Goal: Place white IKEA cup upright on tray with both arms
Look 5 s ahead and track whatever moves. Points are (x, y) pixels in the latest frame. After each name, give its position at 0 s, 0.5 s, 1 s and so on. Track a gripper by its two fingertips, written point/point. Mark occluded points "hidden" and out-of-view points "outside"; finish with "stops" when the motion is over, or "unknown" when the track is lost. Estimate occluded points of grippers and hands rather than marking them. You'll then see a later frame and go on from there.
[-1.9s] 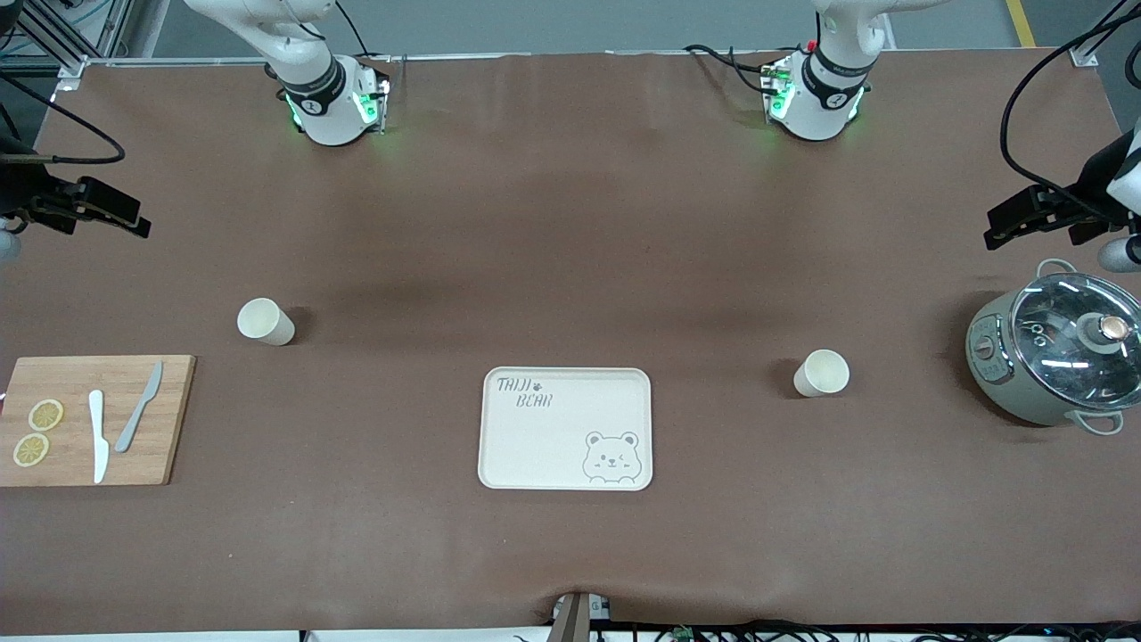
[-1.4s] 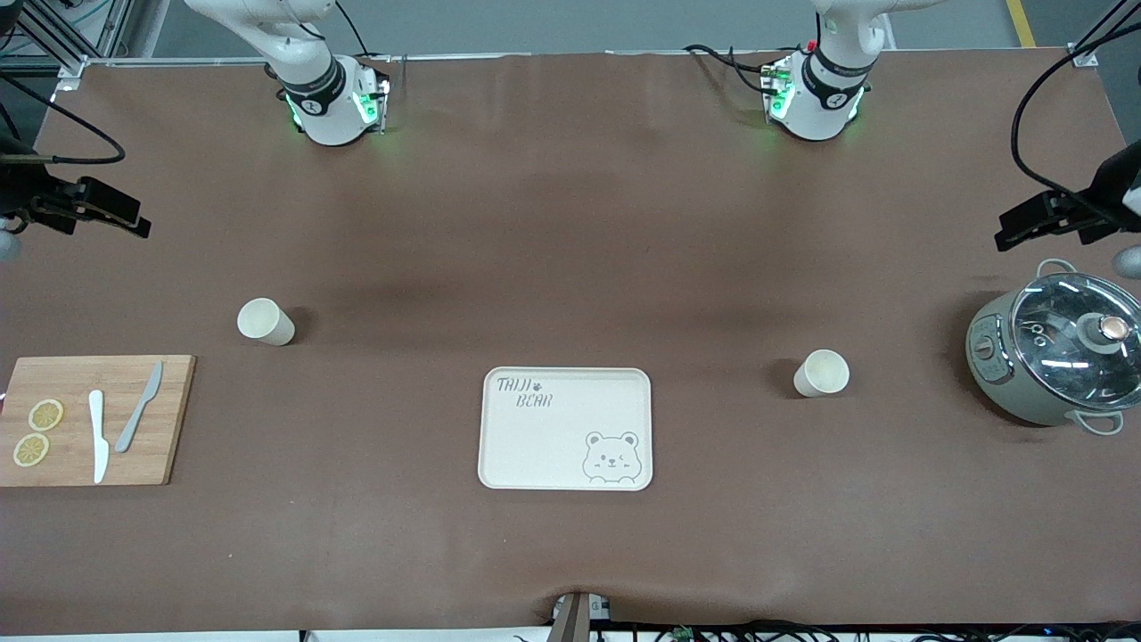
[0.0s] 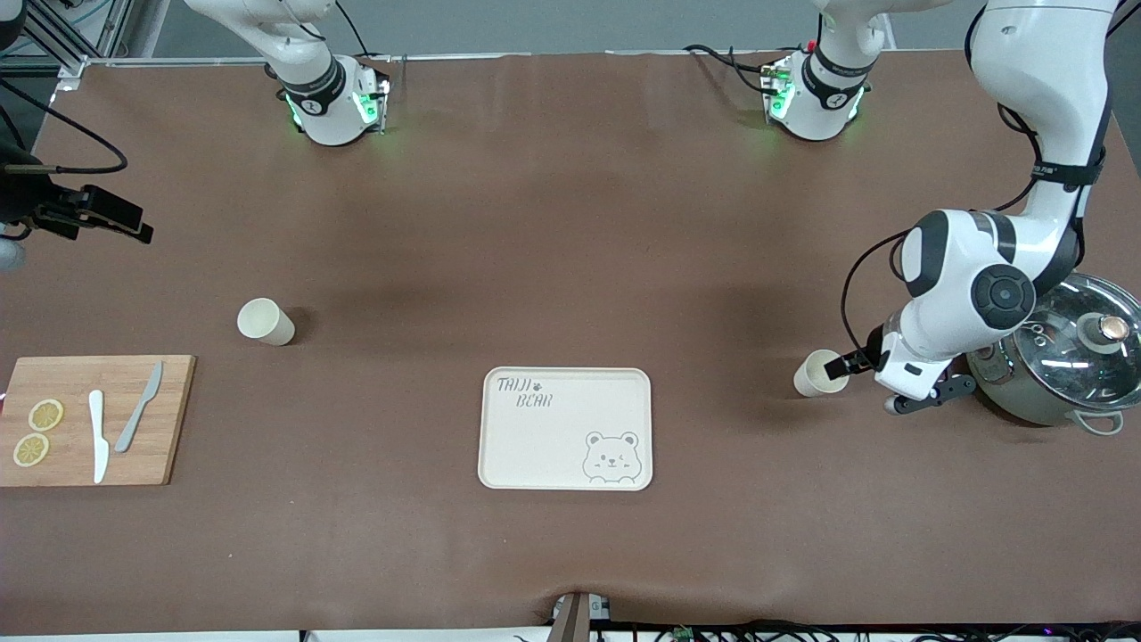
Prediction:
white cup: (822, 373) (820, 373) (818, 367) (820, 373) (812, 372) (786, 378) (732, 396) (677, 413) (649, 419) (630, 415) (623, 412)
robot's left gripper: (832, 374)/(877, 359) (826, 366)/(861, 354) (833, 363)/(839, 361) (834, 368)/(836, 367) (830, 366)/(831, 366) (807, 371)/(809, 370) (743, 389)/(745, 388) (684, 403)/(686, 402) (656, 410)/(658, 408) (632, 402)/(633, 400) (617, 402)/(627, 385)
robot's right gripper: (80, 233)/(148, 236) (78, 234)/(146, 237) (92, 249)/(158, 252) (103, 271)/(167, 274) (133, 300)/(191, 305) (130, 304)/(181, 315) (157, 326)/(201, 339) (185, 317)/(227, 329) (214, 304)/(241, 312) (231, 305)/(255, 313) (258, 305)/(260, 306)

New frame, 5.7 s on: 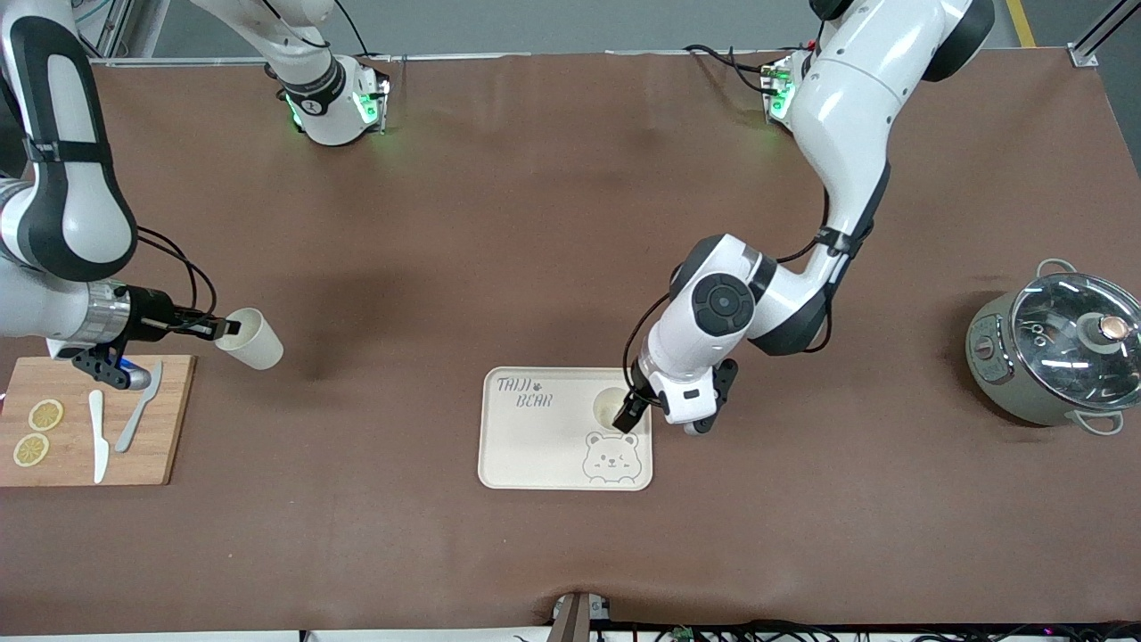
white cup: (250, 339) (314, 374) (377, 409) (447, 432) (490, 421) (501, 415) stops
robot's left gripper: (620, 420)/(643, 377) (659, 427)/(681, 380) (710, 427)/(736, 379) (772, 421)/(802, 372) (820, 393)/(857, 346) (879, 359)/(920, 312) (928, 325)/(976, 283) (928, 300)/(983, 267) (908, 277)/(968, 254) (921, 270)/(988, 258) (935, 273)/(1007, 267)
robot's right gripper: (236, 327)/(237, 327) (261, 351)/(263, 352) (336, 402)/(337, 403) (447, 414)/(448, 416) (495, 399)/(496, 401) (500, 394)/(501, 396) (500, 387)/(506, 397) (482, 377)/(503, 417) (472, 364)/(494, 409) (425, 393)/(445, 444) (300, 362)/(328, 411)

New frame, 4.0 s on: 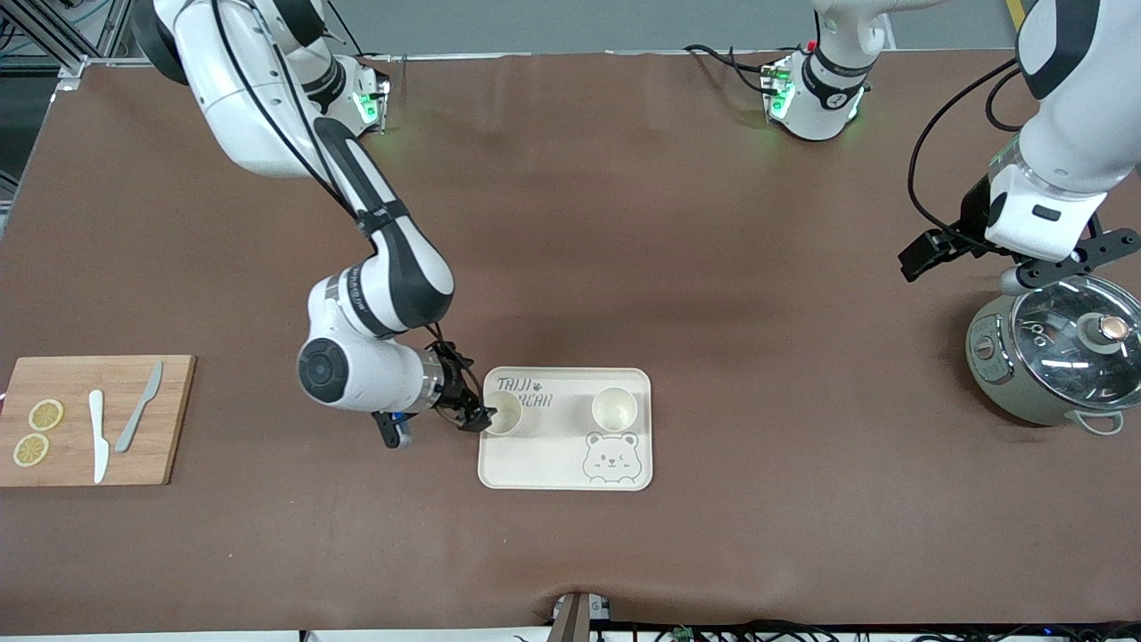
robot's left gripper: (908, 276)/(969, 254) (922, 270)/(990, 259) (936, 274)/(1007, 267) (946, 280)/(1022, 276) (972, 266)/(1051, 264) (986, 263)/(1069, 260) (985, 267)/(1068, 265) (992, 254)/(1075, 251) (990, 251)/(1074, 248) (985, 251)/(1068, 248) (982, 242)/(1063, 240)
robot's right gripper: (470, 366)/(491, 411) (419, 393)/(437, 445) (288, 361)/(317, 407) (129, 316)/(179, 343) (102, 252)/(164, 266) (110, 252)/(177, 254) (92, 243)/(159, 241) (82, 238)/(152, 237) (77, 239)/(148, 238) (64, 234)/(136, 233) (59, 233)/(131, 233)

